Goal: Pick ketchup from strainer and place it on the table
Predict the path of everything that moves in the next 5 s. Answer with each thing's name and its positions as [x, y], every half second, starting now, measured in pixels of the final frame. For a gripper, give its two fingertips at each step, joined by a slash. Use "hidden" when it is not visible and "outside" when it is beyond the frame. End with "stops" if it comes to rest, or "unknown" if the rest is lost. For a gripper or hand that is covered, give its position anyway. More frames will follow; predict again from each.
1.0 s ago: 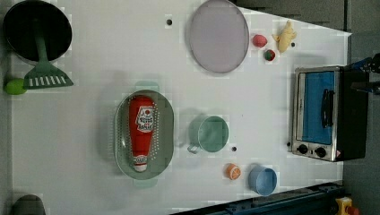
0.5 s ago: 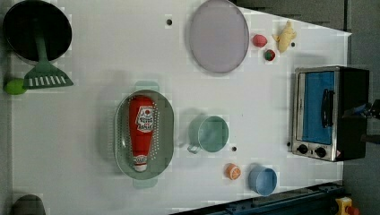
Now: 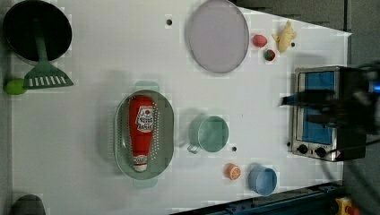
red ketchup bottle: [141, 131] [141, 131] [141, 131] [141, 131] [141, 130] [138, 125] [161, 126] [208, 111] [255, 97] [289, 88] [268, 103]
black robot gripper: [280, 102]/[306, 119] [190, 128]/[214, 131] [155, 130]/[178, 134] [133, 140]/[156, 141] [128, 140]/[150, 138] [127, 134]/[148, 135] [151, 136]/[172, 137] [197, 119]/[217, 123] [244, 101]/[263, 109] [277, 90]/[296, 101] [258, 105]/[276, 115]

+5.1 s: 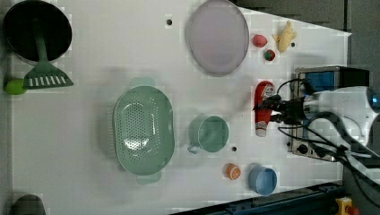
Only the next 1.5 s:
red ketchup bottle: [264, 107] [248, 116] stops
black robot gripper: [254, 109]/[271, 118] [245, 107]/[260, 120] [292, 85]/[308, 102] [361, 78]/[373, 104]

